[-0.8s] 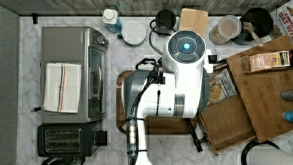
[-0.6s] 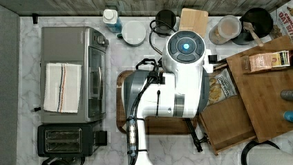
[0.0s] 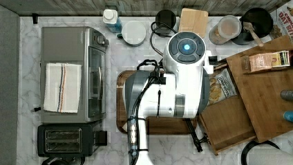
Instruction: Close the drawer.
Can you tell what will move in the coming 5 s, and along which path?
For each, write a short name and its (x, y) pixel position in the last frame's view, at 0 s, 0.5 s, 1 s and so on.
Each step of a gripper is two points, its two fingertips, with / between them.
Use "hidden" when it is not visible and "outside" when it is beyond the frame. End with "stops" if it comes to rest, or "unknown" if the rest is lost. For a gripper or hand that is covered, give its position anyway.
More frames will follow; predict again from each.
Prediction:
wooden drawer with black handle: (219, 108) (219, 108) (219, 108) (219, 108) (219, 108) (219, 108) (219, 108) (223, 107) (234, 102) (245, 98) (257, 93)
gripper: (176, 79)/(172, 76) (168, 80)/(164, 78) (159, 100)/(155, 99) (160, 116)/(157, 117) (166, 120)/(163, 122) (178, 125)/(175, 126) (190, 131)/(187, 133) (189, 127)/(186, 129) (193, 122)/(190, 124) (210, 112)/(207, 114) (225, 104)/(222, 106)

